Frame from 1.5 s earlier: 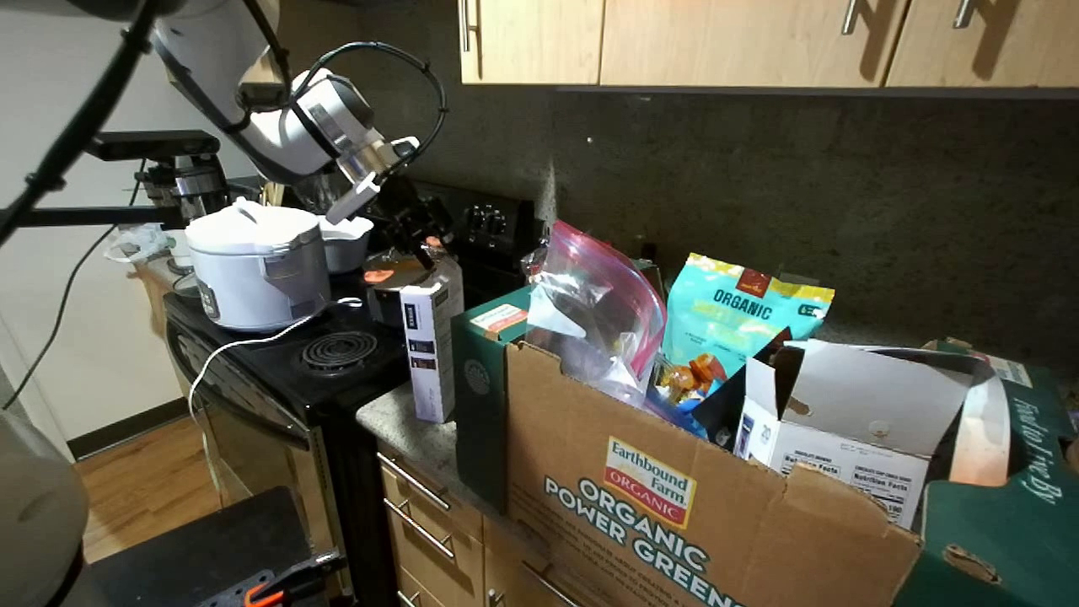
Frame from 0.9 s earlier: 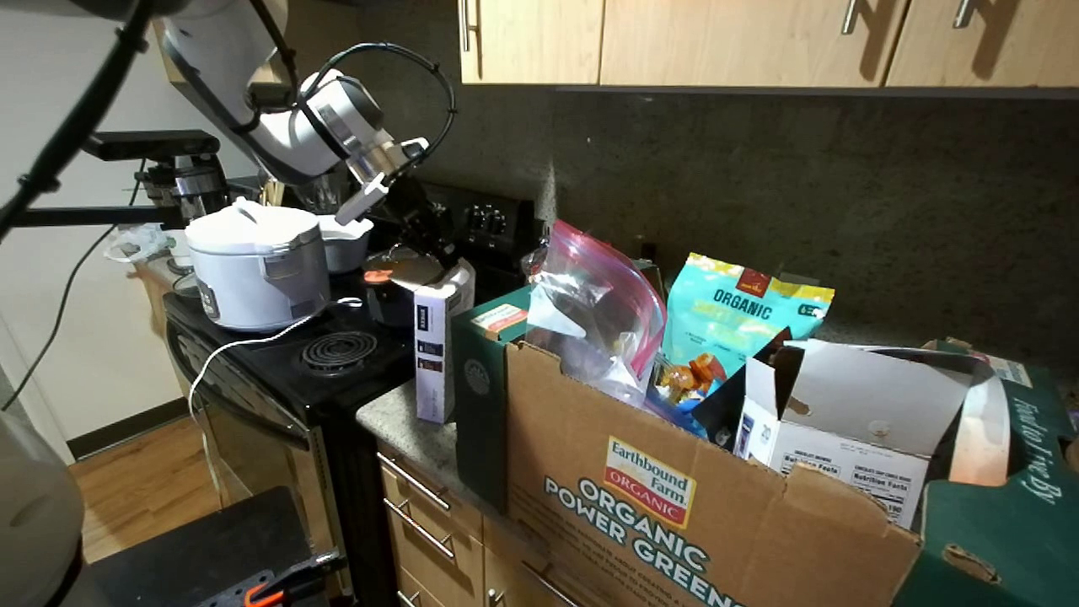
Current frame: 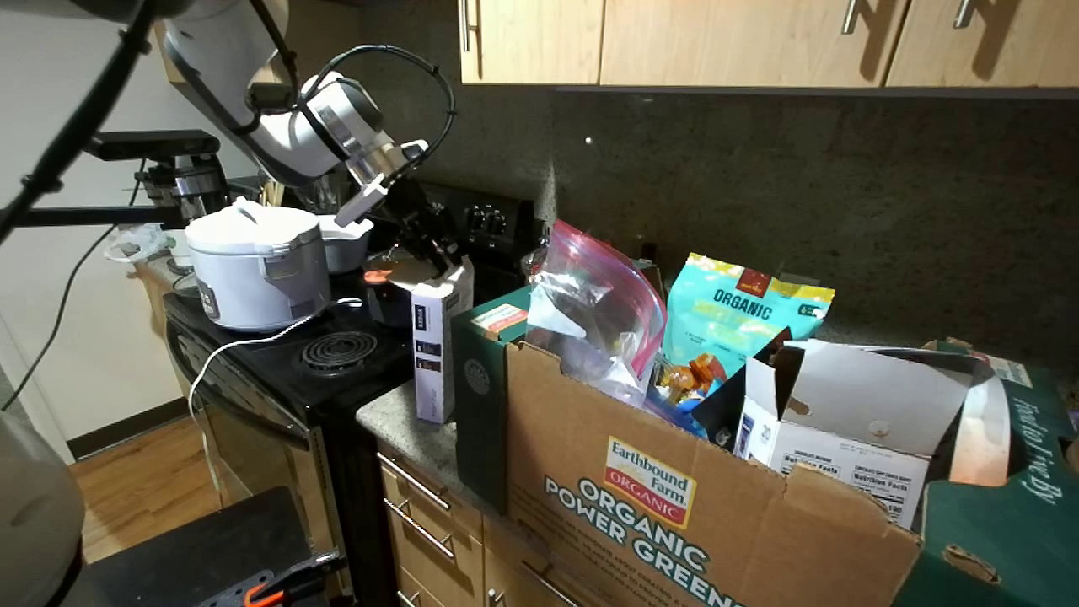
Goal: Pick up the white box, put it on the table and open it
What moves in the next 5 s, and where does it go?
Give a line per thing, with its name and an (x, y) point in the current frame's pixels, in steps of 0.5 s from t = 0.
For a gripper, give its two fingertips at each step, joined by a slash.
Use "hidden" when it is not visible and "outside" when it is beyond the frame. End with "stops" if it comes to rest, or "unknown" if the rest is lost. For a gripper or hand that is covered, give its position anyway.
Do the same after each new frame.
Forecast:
gripper: (458, 263)/(446, 270) (456, 272)/(455, 272) (450, 269)/(450, 269) (447, 259)/(446, 259) (453, 254)/(453, 254) (443, 252)/(430, 259) (446, 246)/(418, 259) (447, 259)/(434, 265) (449, 254)/(435, 260) (456, 251)/(442, 258) (464, 251)/(449, 259)

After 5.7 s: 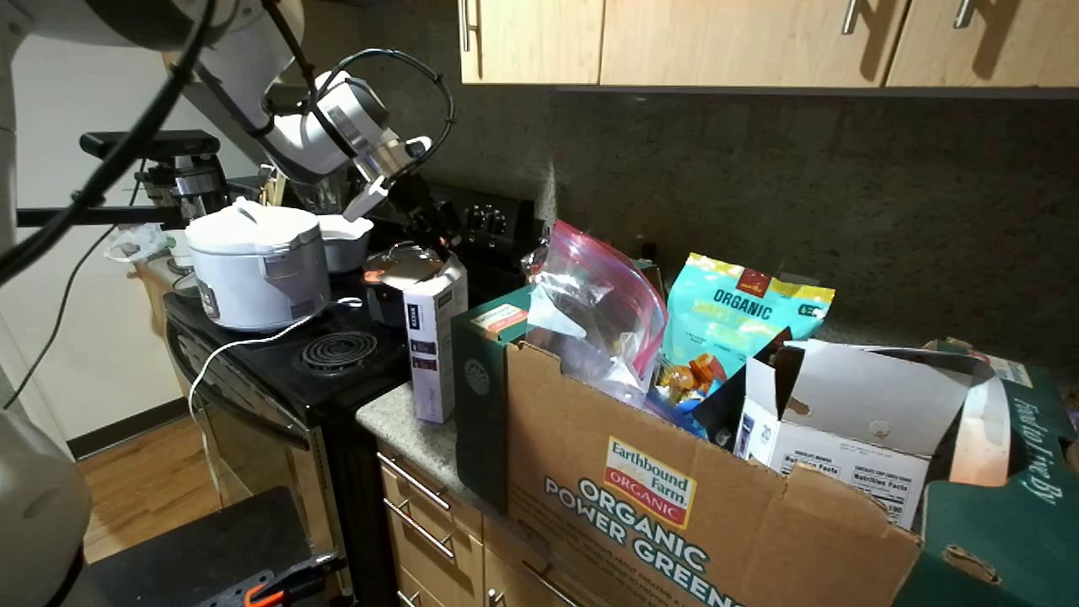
gripper: (463, 255)/(449, 261) (450, 260)/(449, 260) (437, 254)/(437, 254) (453, 252)/(452, 252) (485, 259)/(485, 259) (471, 254)/(471, 253) (471, 254)/(470, 253) (468, 253)/(467, 252) (468, 253)/(467, 252) (467, 252)/(466, 252) (478, 256)/(457, 241)

